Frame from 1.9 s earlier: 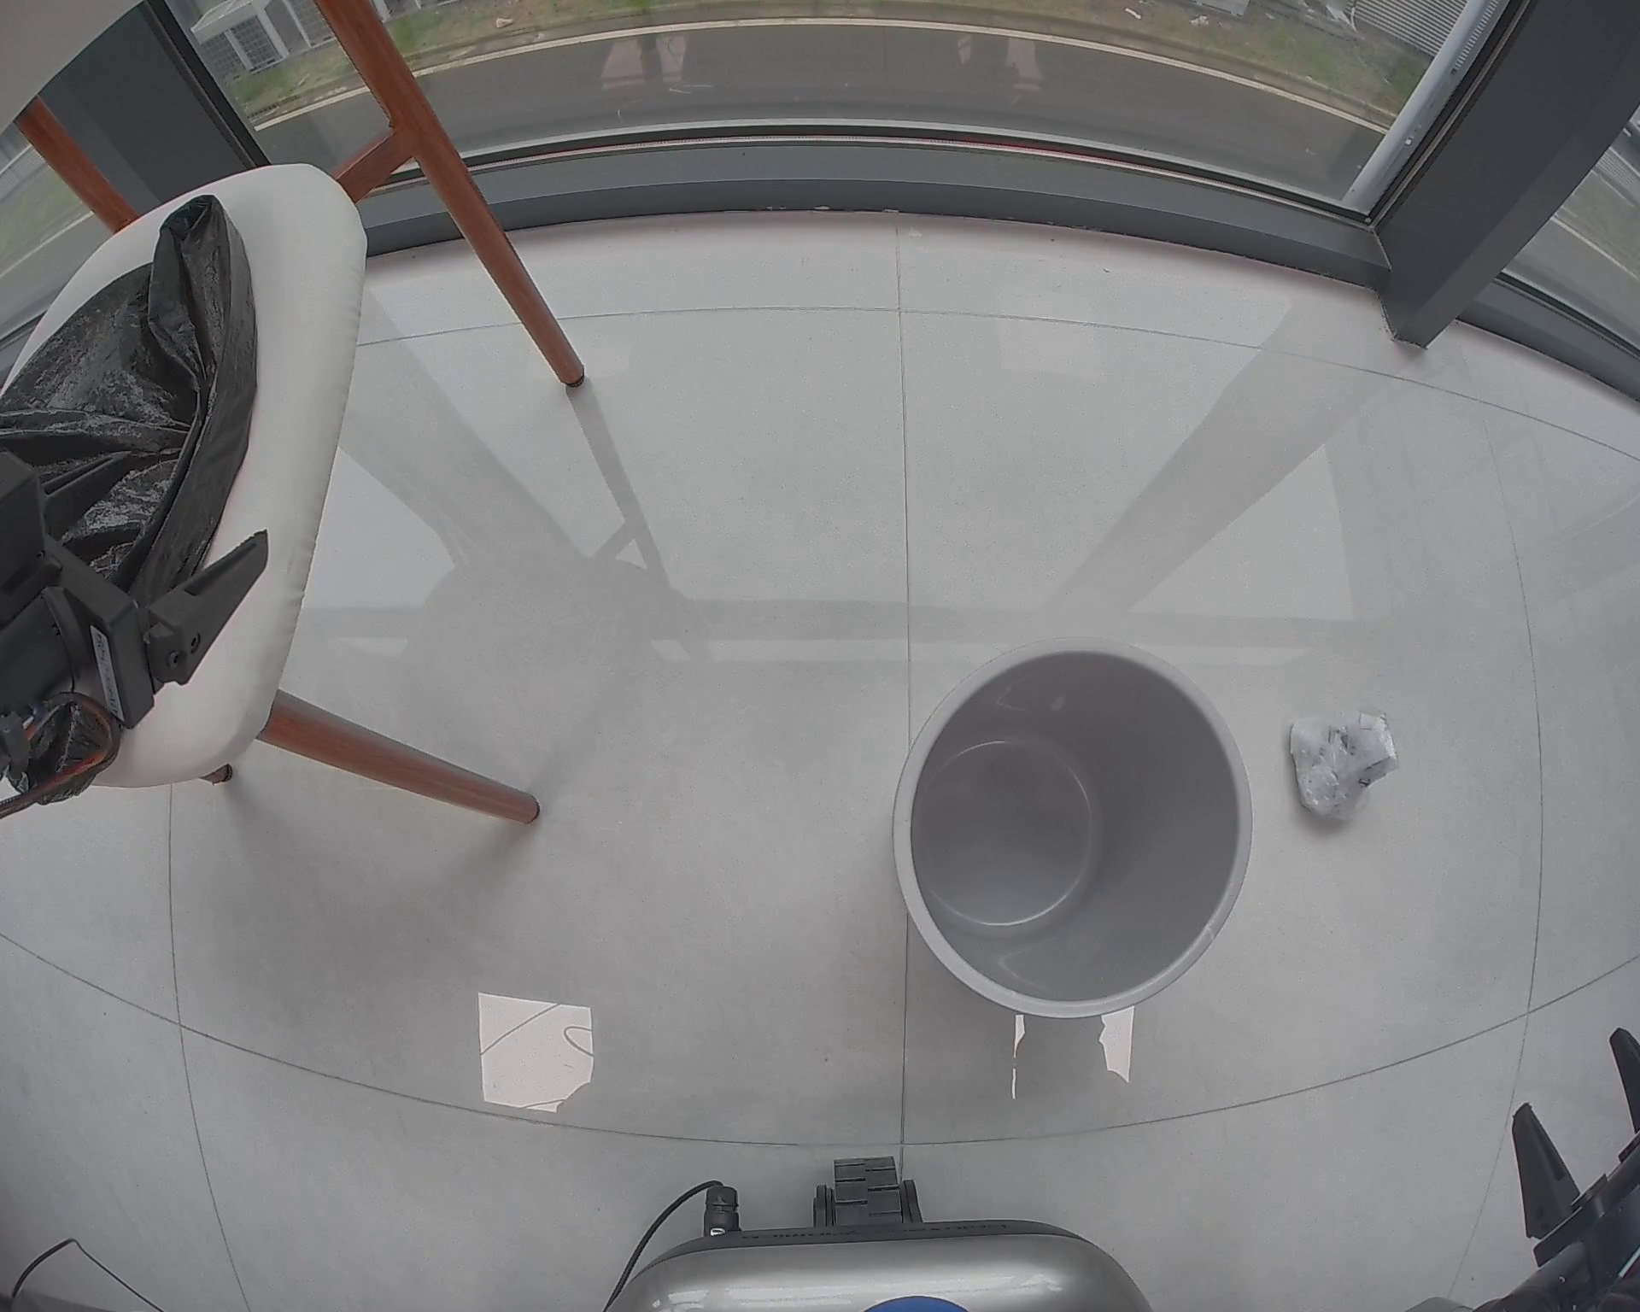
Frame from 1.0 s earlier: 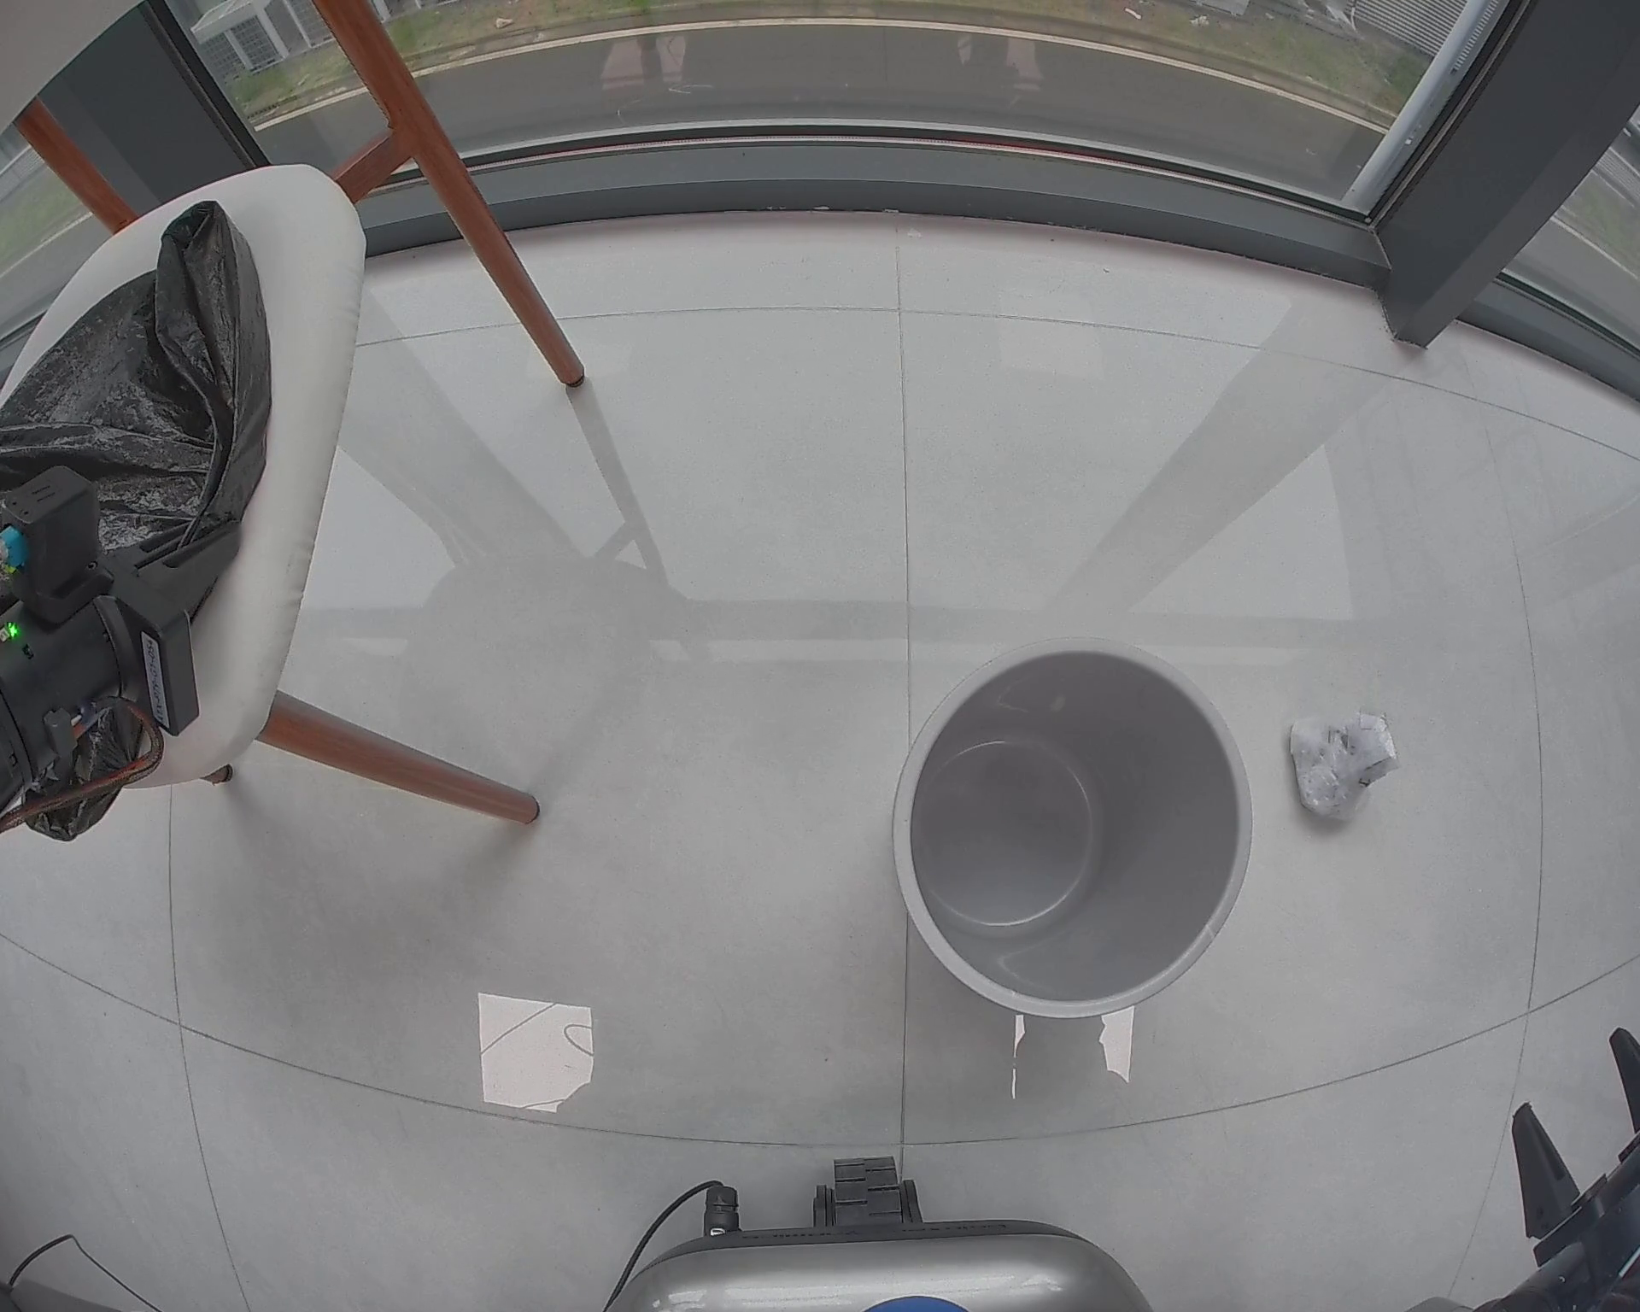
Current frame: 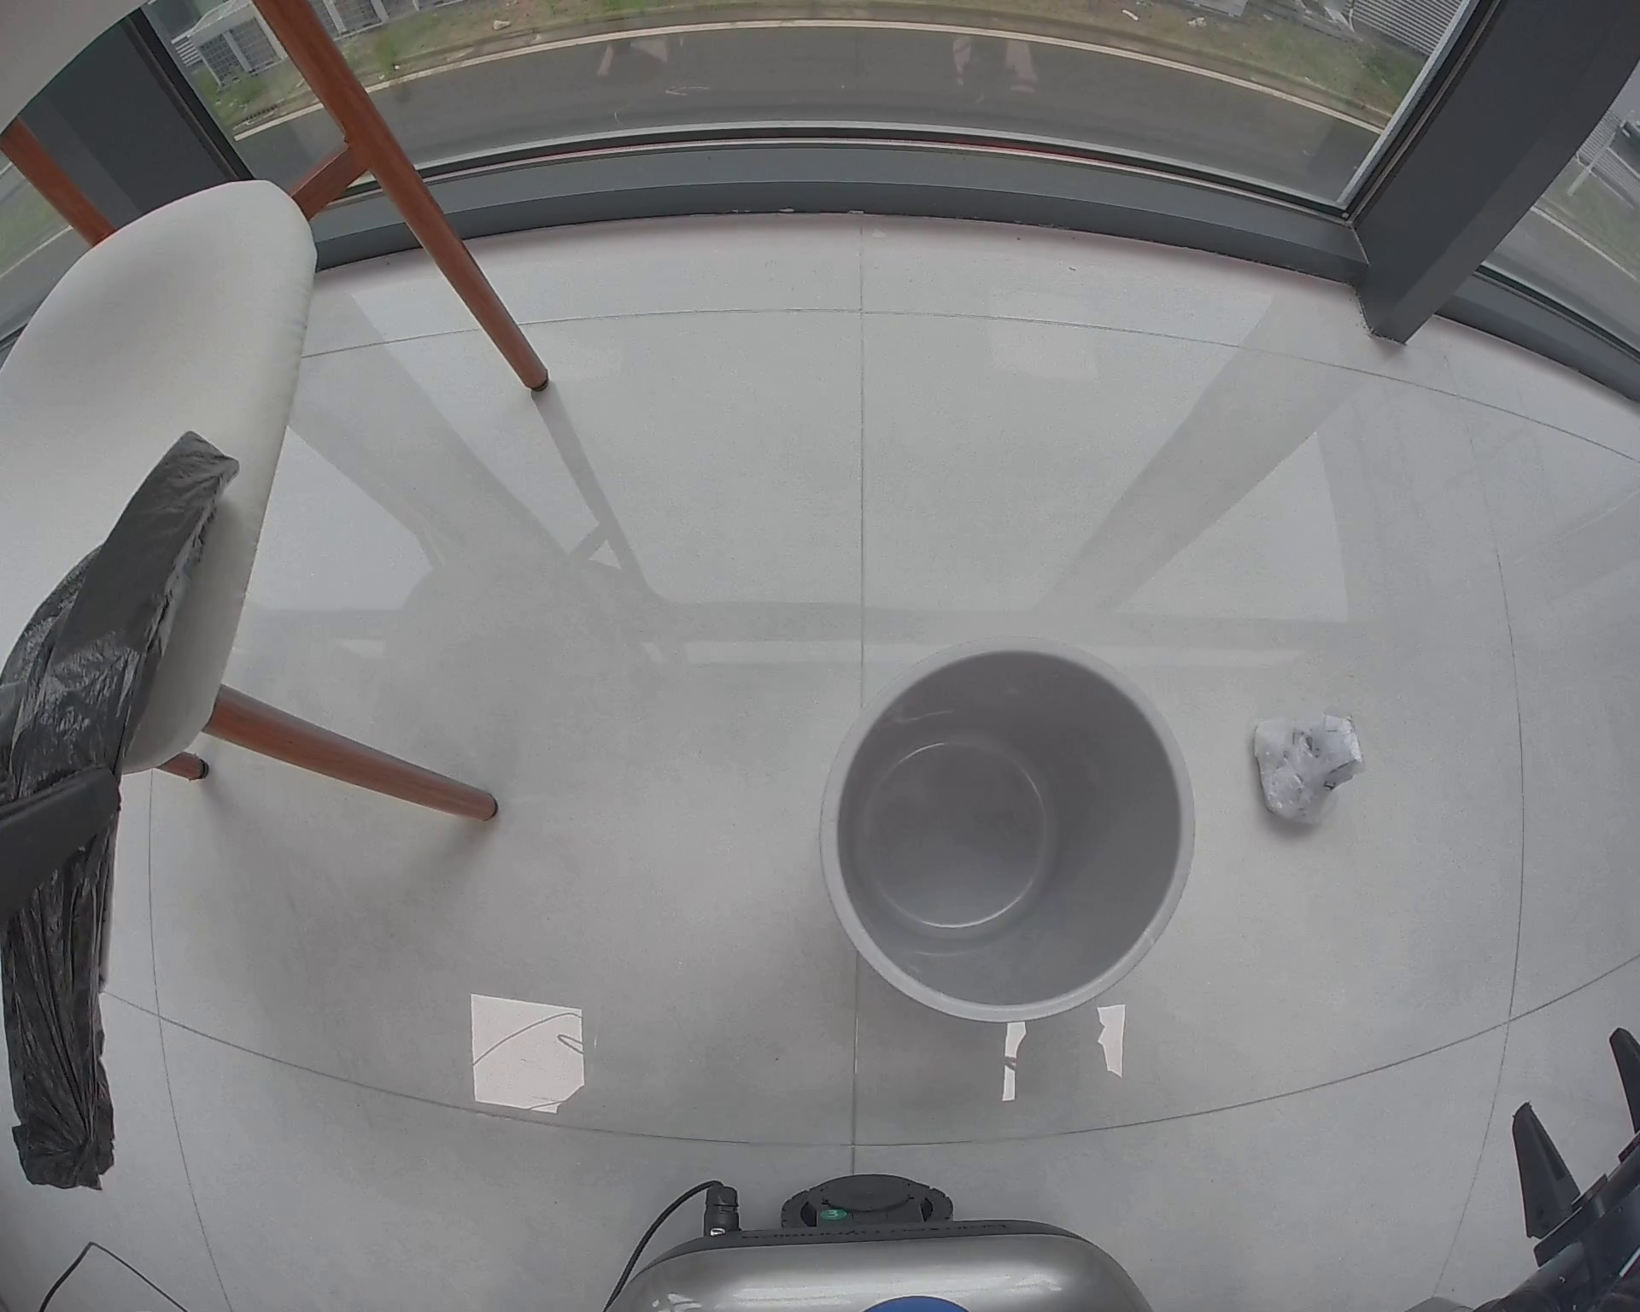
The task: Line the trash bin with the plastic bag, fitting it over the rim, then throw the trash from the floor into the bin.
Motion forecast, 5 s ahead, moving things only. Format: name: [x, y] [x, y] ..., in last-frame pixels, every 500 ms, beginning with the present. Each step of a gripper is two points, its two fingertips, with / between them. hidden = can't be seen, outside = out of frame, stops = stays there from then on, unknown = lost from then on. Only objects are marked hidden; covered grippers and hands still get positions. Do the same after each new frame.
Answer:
black plastic bag: [87, 782] [200, 858] [231, 876] [236, 807] [289, 787] [343, 768] [405, 716] [412, 797] [516, 821] [649, 823] [782, 825]
robot's left gripper: [104, 769]/[105, 776] [114, 910]/[111, 925] [96, 944]/[91, 962] [126, 751]/[121, 763] [213, 700]/[210, 710] [316, 653]/[316, 661] [428, 537]/[430, 541] [417, 743]/[423, 747] [505, 771]/[510, 776] [737, 768]/[746, 774] [823, 753]/[833, 759]

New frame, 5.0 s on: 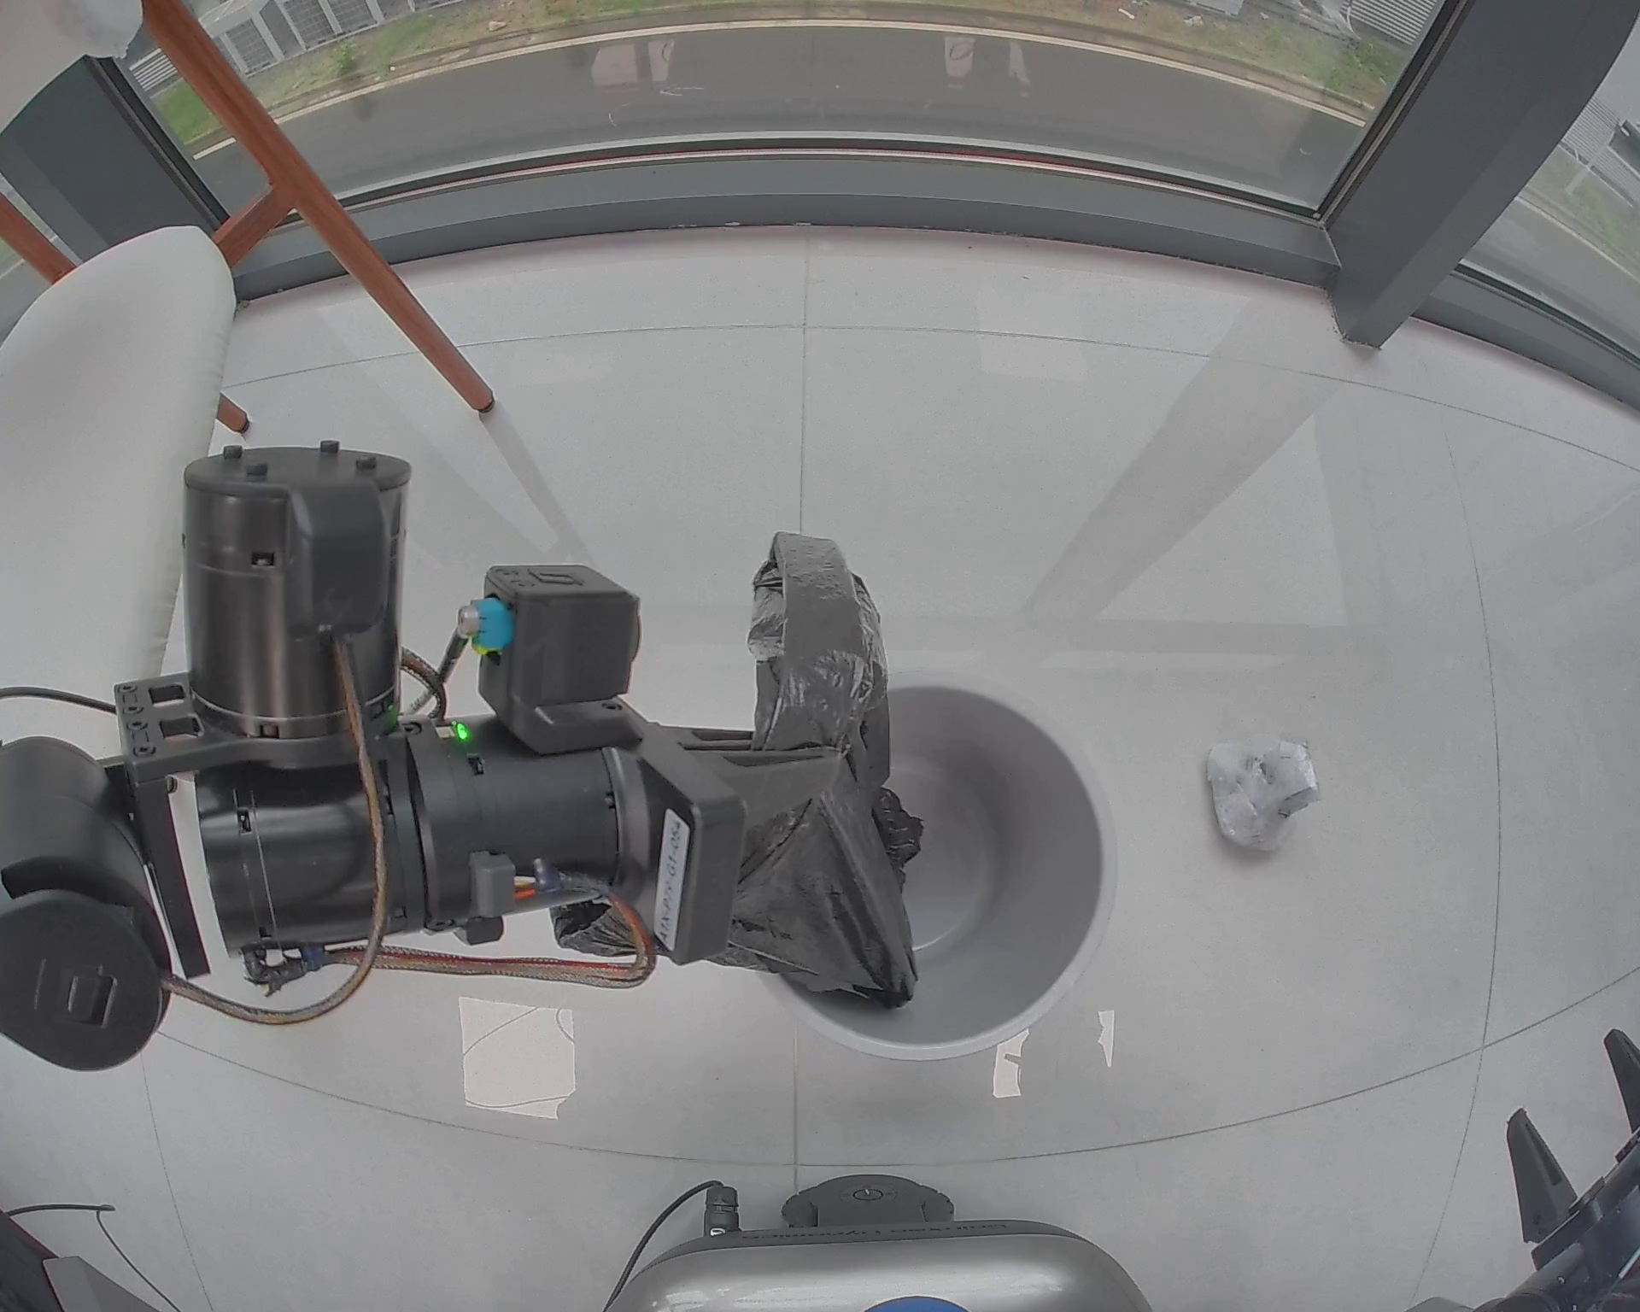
black plastic bag: [782, 825] [809, 819] [836, 812] [867, 813] [910, 841] [940, 864] [950, 874] [959, 843] [989, 751] [1023, 708] [1025, 702]
robot's left gripper: [823, 753]/[833, 759] [963, 857]/[973, 866] [932, 851]/[937, 864] [934, 861]/[938, 875] [978, 905]/[982, 919] [997, 932]/[1000, 946] [1003, 941]/[1006, 955] [988, 930]/[992, 944] [909, 909]/[915, 922] [862, 808]/[870, 819] [853, 785]/[862, 795]
robot's right gripper: [1521, 1116]/[1610, 1043] [1580, 1061]/[1637, 993] [1582, 811]/[1555, 855] [1218, 695]/[1293, 773] [1019, 739]/[1142, 758] [933, 718]/[1063, 731] [902, 781]/[1034, 786] [1001, 763]/[1007, 763] [1090, 595]/[1096, 596] [1127, 547]/[1132, 548] [1118, 583]/[1124, 584]

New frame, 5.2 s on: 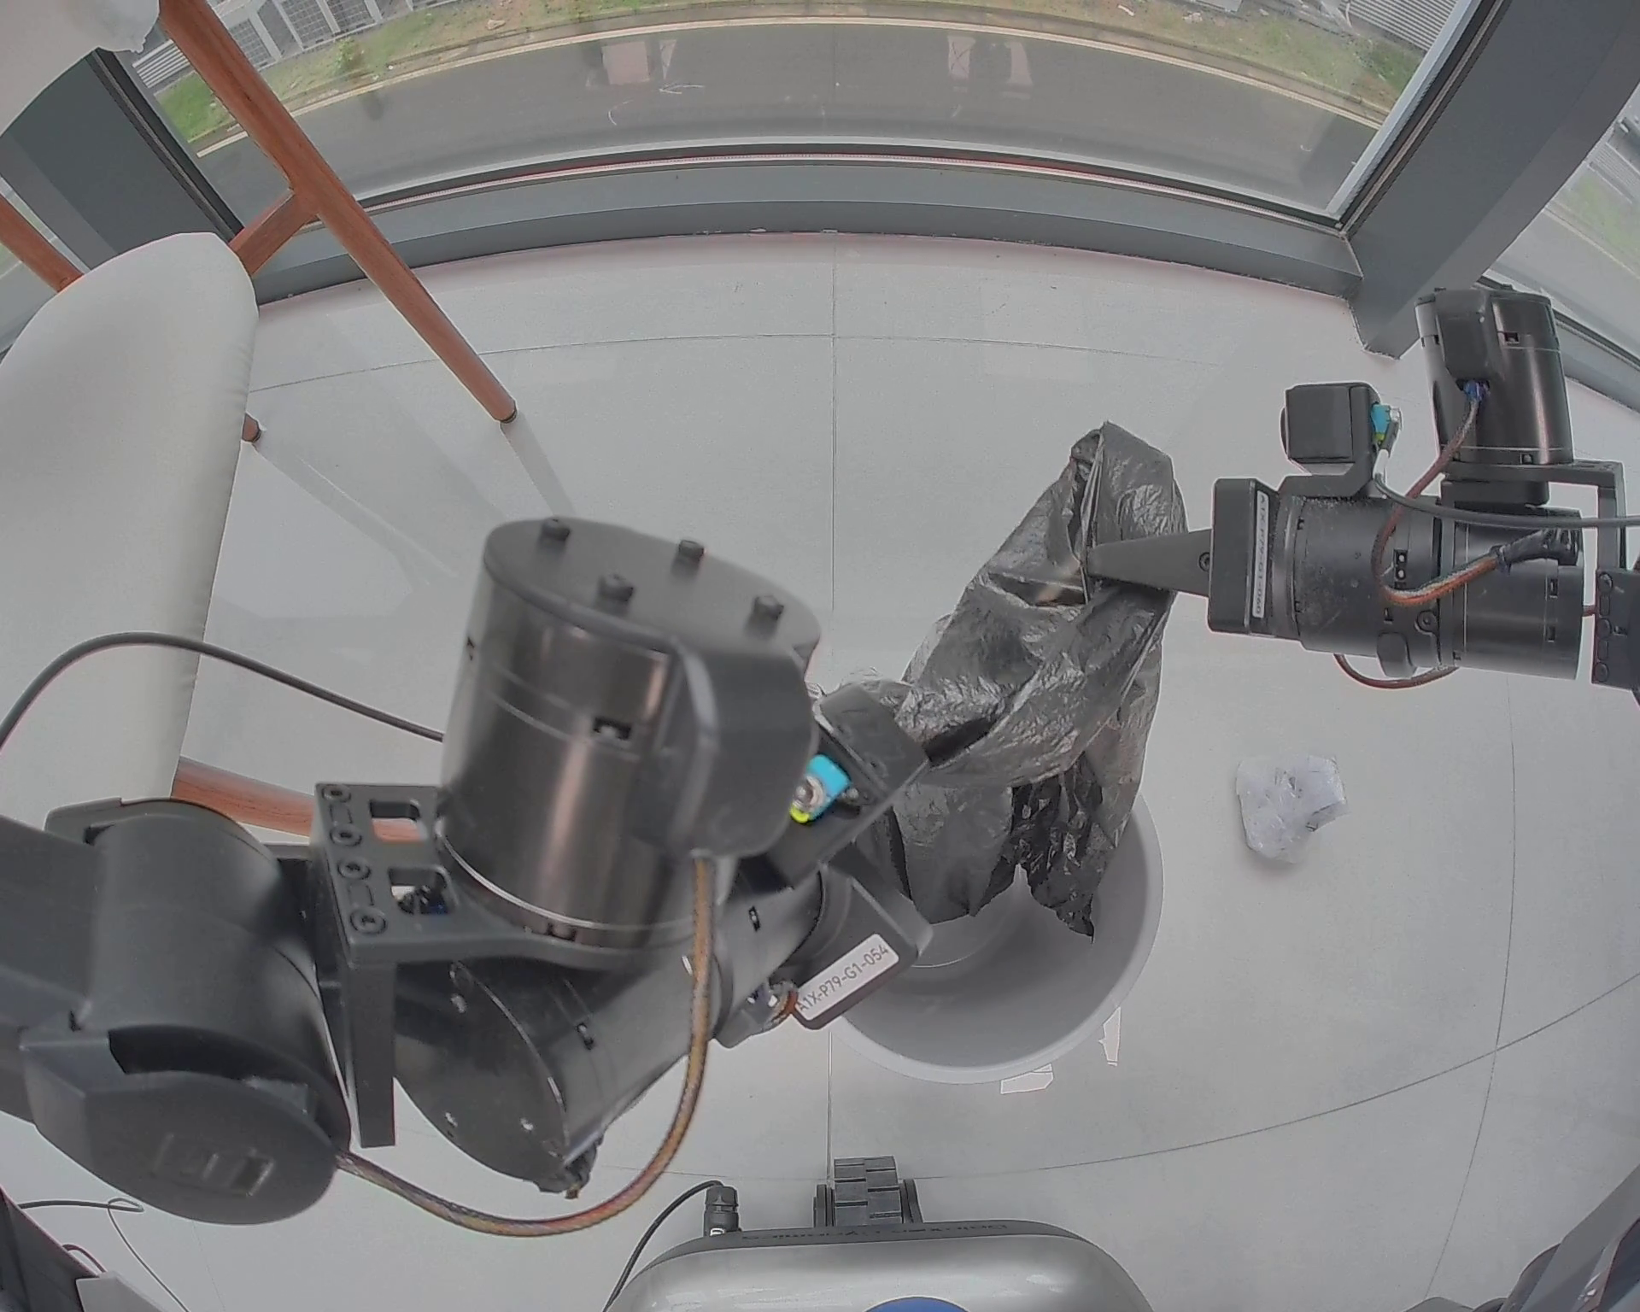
black plastic bag: [1020, 700] [997, 702] [966, 707] [953, 712] [960, 708] [967, 709] [961, 683] [954, 654] [971, 667] [985, 681] [982, 687]
robot's left gripper: [842, 776]/[852, 786] [726, 665]/[878, 808] [546, 587]/[737, 725] [514, 776]/[661, 879] [567, 615]/[672, 712] [723, 650]/[831, 740] [796, 663]/[802, 667] [816, 582]/[822, 584] [841, 594]/[859, 597] [754, 619]/[879, 640] [741, 630]/[864, 762]
robot's right gripper: [1100, 554]/[1105, 555] [1081, 561]/[1086, 563] [1035, 559]/[1041, 560] [1023, 574]/[1029, 575] [1027, 557]/[1034, 558] [1034, 539]/[1041, 540] [1025, 537]/[1031, 538] [1028, 518]/[1035, 519] [1052, 516]/[1058, 517] [1068, 581]/[1074, 581] [1069, 580]/[1075, 580]

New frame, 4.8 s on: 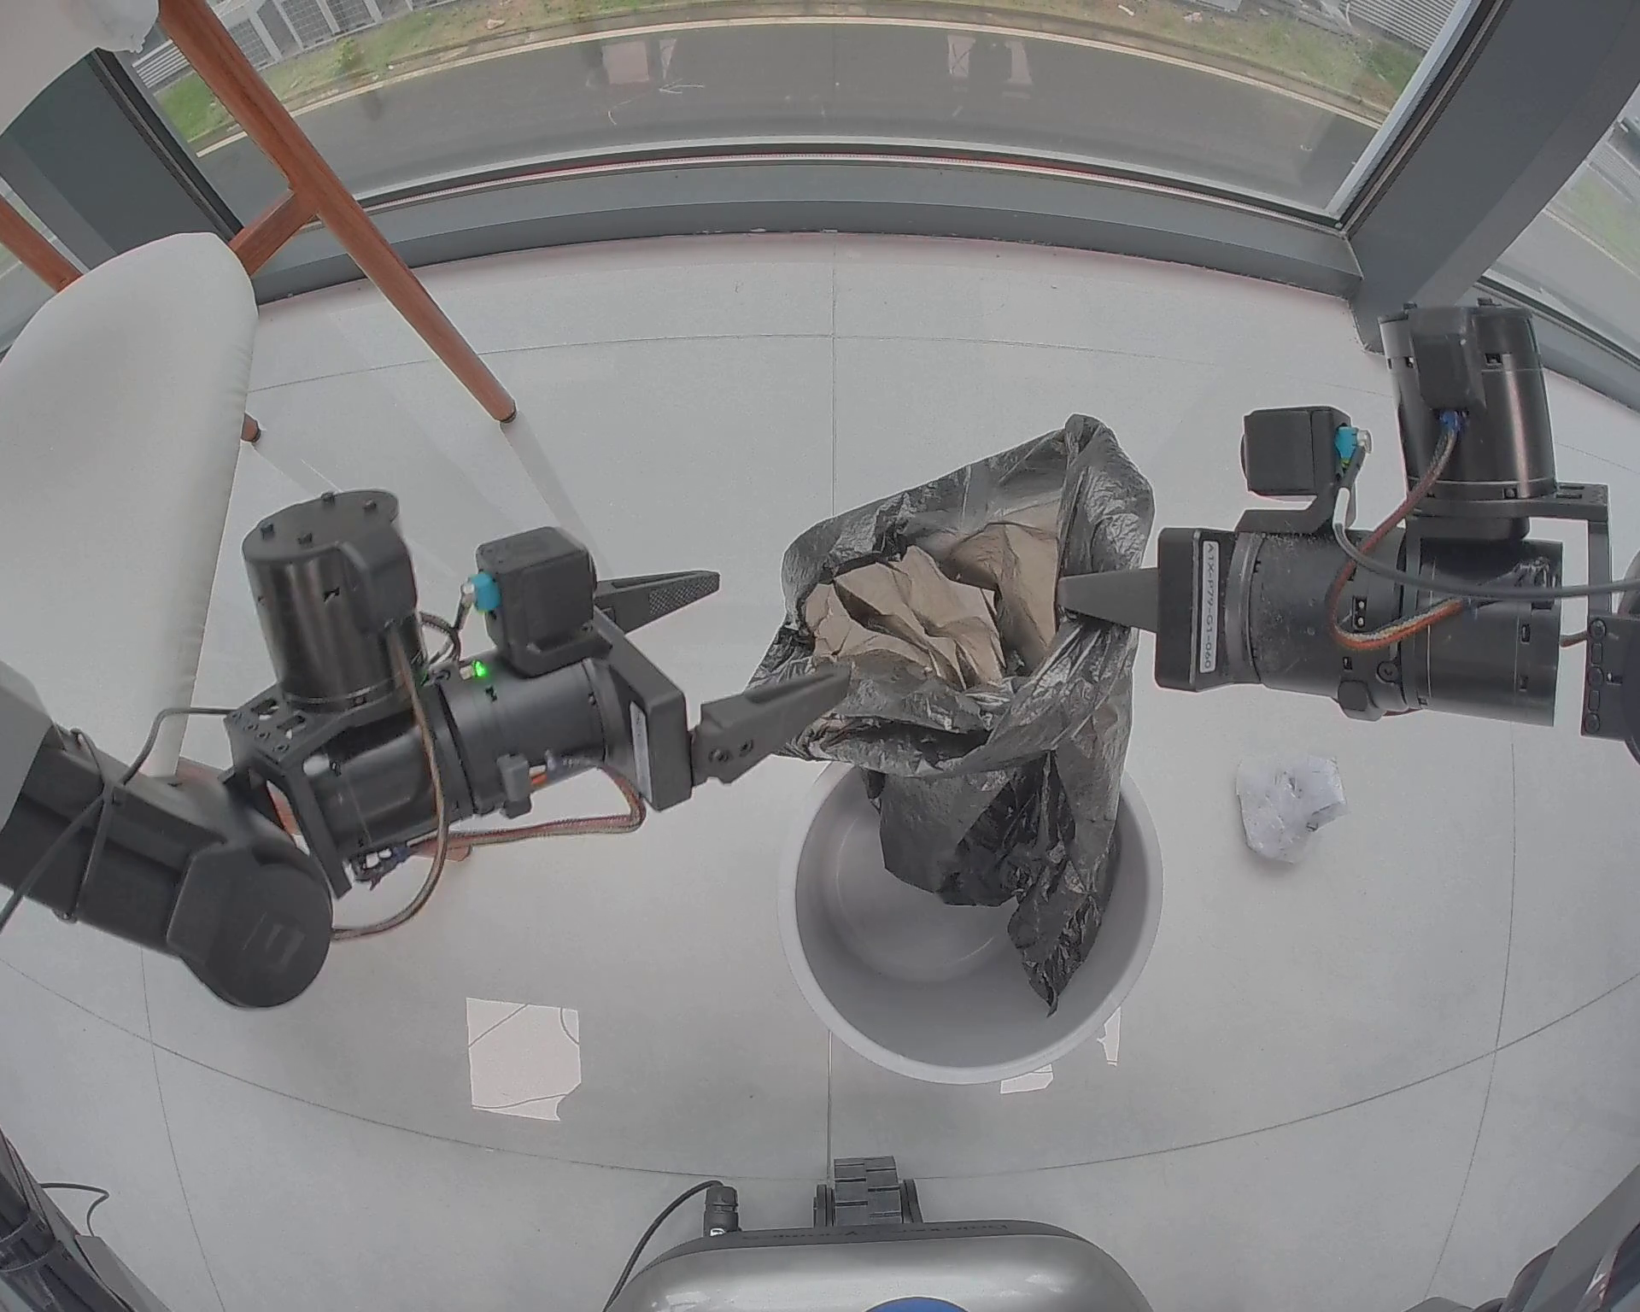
black plastic bag: [979, 684] [987, 692] [995, 700] [997, 704] [992, 702] [994, 724] [994, 736] [1002, 752] stops
robot's left gripper: [711, 585]/[840, 670] [808, 711]/[917, 870] [841, 657]/[950, 794] [885, 677]/[923, 720] [903, 723]/[908, 728] [858, 753]/[863, 758] [831, 896]/[836, 901] [844, 979]/[849, 985] [828, 969]/[910, 954] [873, 932]/[969, 829] [890, 928]/[975, 833]
robot's right gripper: [1070, 587]/[1077, 587] [1068, 545]/[1075, 545] [1059, 532]/[1065, 532] [1057, 519]/[1064, 520] [1062, 528]/[1068, 528] [1099, 628]/[1105, 628] [1158, 700]/[1163, 699] [1171, 783]/[1175, 781] [1173, 776]/[1178, 774] stops

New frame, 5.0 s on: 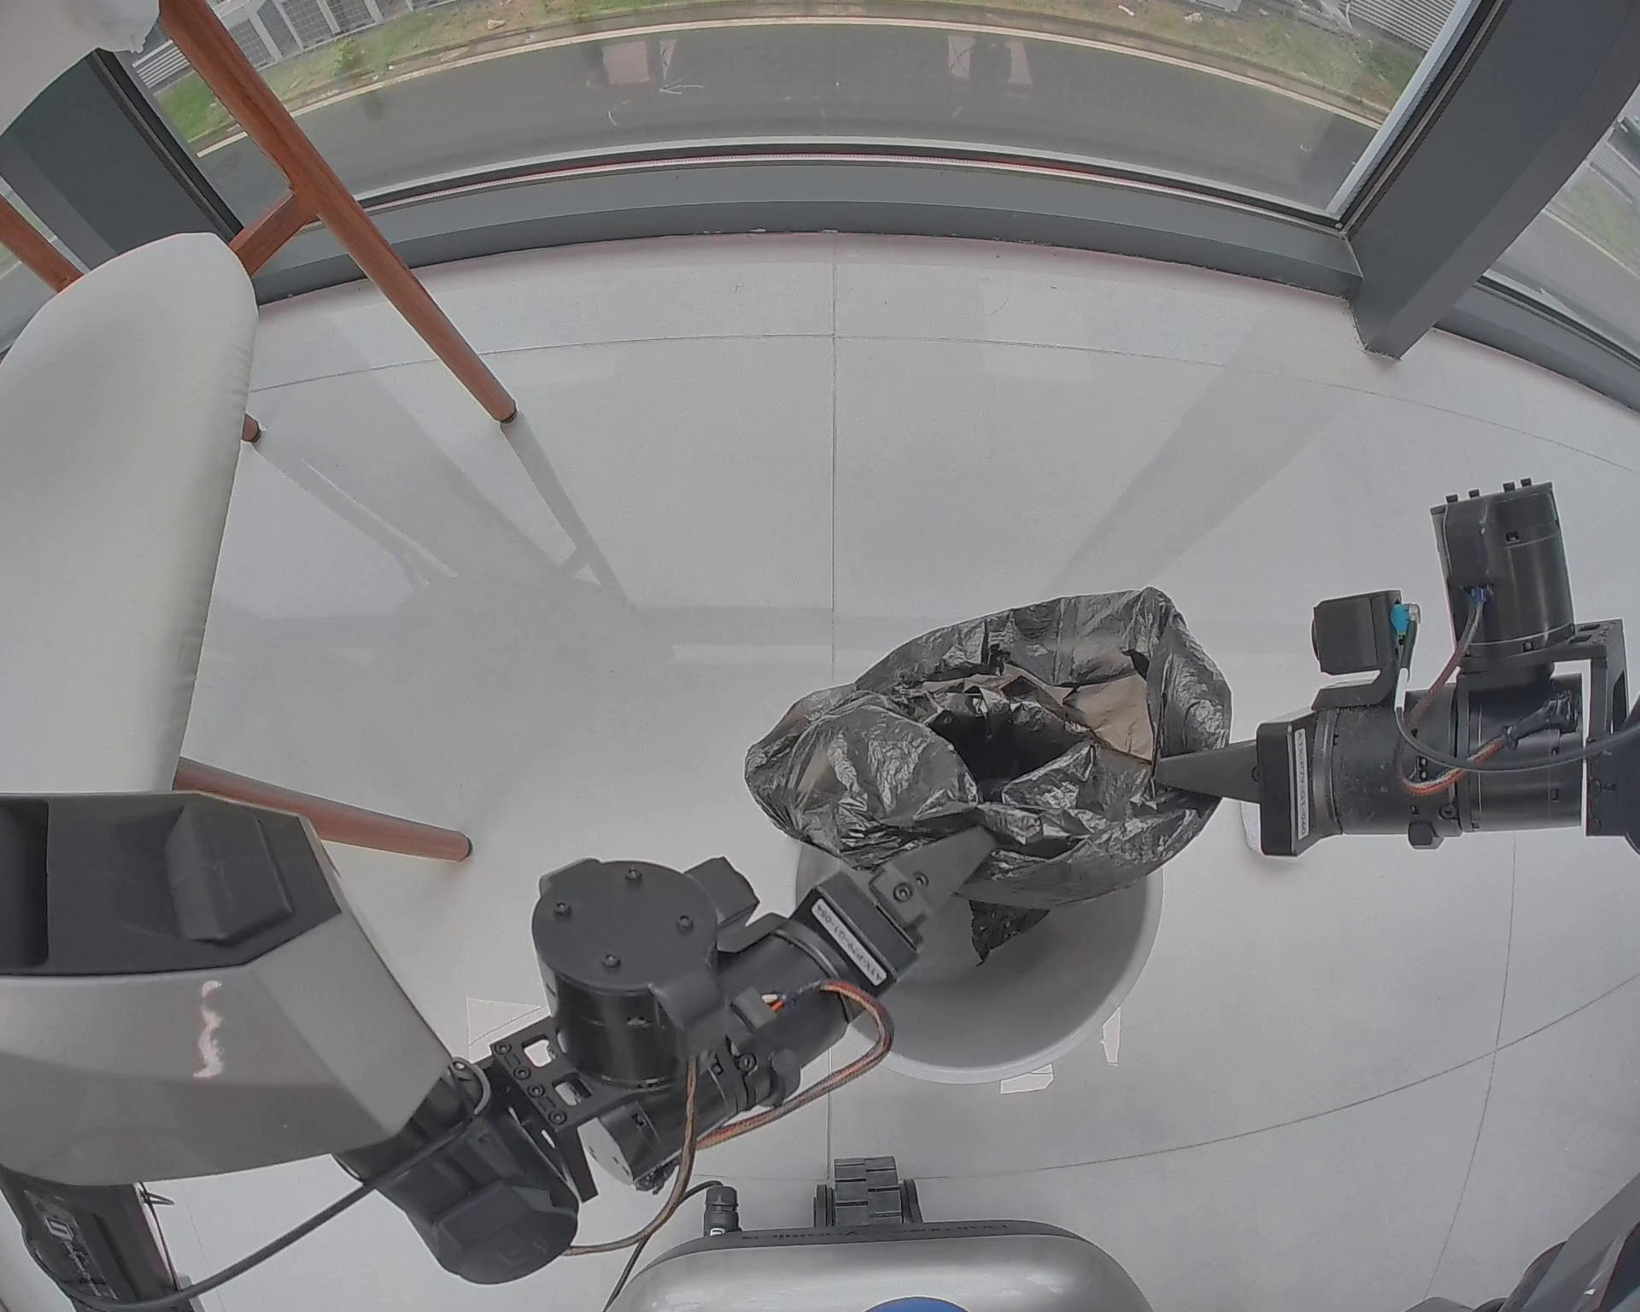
black plastic bag: [1002, 756] [1007, 743] [1004, 753] [1006, 773] [1010, 785] [1010, 783] [1015, 777] [1023, 770] [1010, 778] [1005, 811] [1017, 854]
robot's left gripper: [890, 928]/[975, 833] [870, 827]/[923, 742] [899, 779]/[902, 773] [827, 815]/[830, 809] [902, 902]/[907, 896] [859, 949]/[907, 878] [879, 881]/[942, 767] [885, 763]/[909, 707] [890, 760]/[893, 753] [833, 895]/[837, 889] [907, 1028]/[912, 1023]
robot's right gripper: [1168, 768]/[1173, 766] [1162, 759]/[1167, 757] [1165, 757]/[1170, 756] [1180, 844]/[1185, 841] [1180, 877]/[1185, 874] [1186, 852]/[1191, 850] [1183, 823]/[1188, 821] [1180, 824]/[1185, 822] [1187, 828]/[1191, 826] [1219, 891]/[1223, 889] [1219, 977]/[1223, 974]

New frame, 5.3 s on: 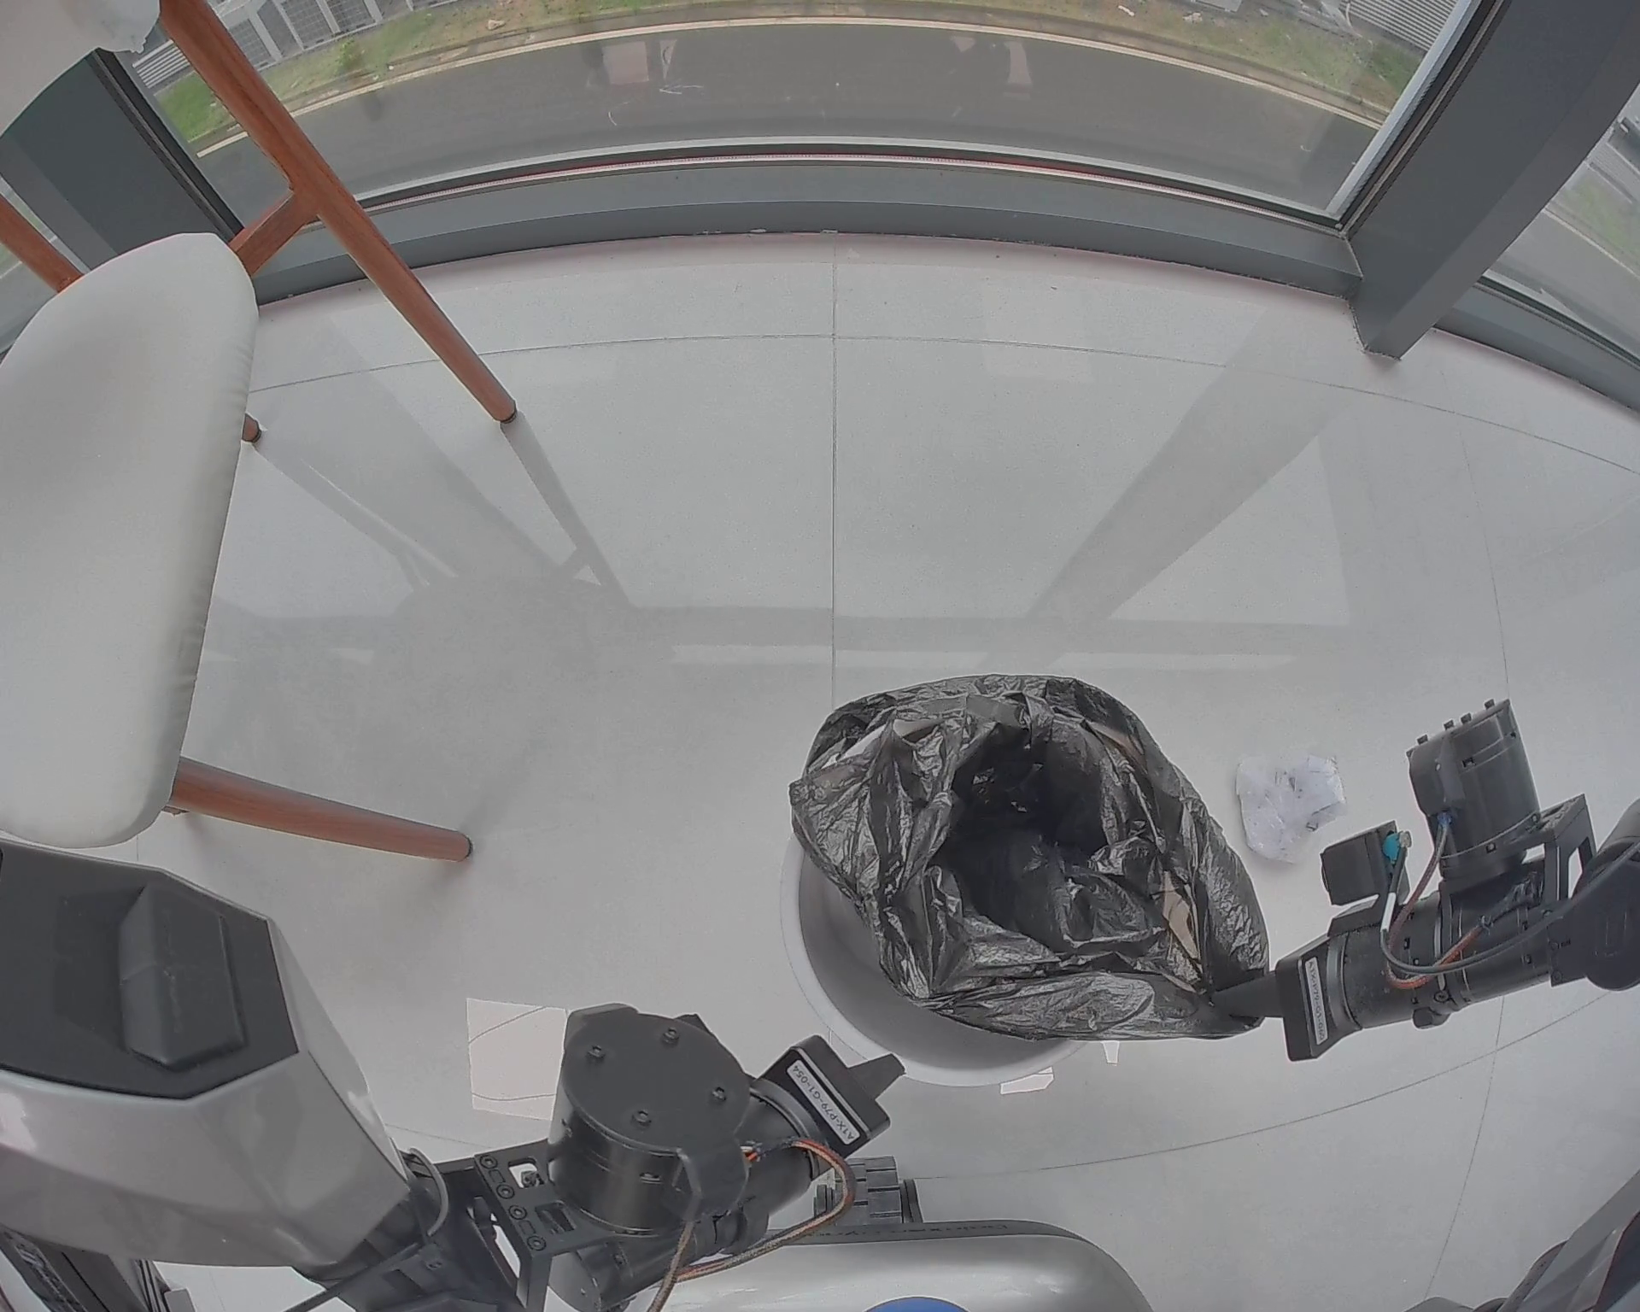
black plastic bag: [1025, 858] [1007, 851] [1007, 851] [1006, 831] [1005, 811] [1002, 756] [994, 648] [994, 641] stops
robot's left gripper: [882, 1064]/[887, 1059] [845, 1046]/[849, 1041] [746, 951]/[749, 945] [668, 907]/[671, 901] [629, 886]/[631, 879] [667, 883]/[669, 876] [809, 815]/[821, 797] [836, 830]/[937, 743] [866, 769]/[967, 685] [864, 736]/[962, 656] [879, 705]/[970, 628]
robot's right gripper: [1222, 1001]/[1226, 999] [1176, 1034]/[1274, 982] [1183, 953]/[1277, 930] [1308, 796]/[1387, 845] [1362, 845]/[1435, 886] [1357, 823]/[1432, 866] [1341, 748]/[1420, 800] [1342, 746]/[1423, 794] [1368, 730]/[1444, 781] [1381, 718]/[1454, 772] [1390, 712]/[1463, 764]

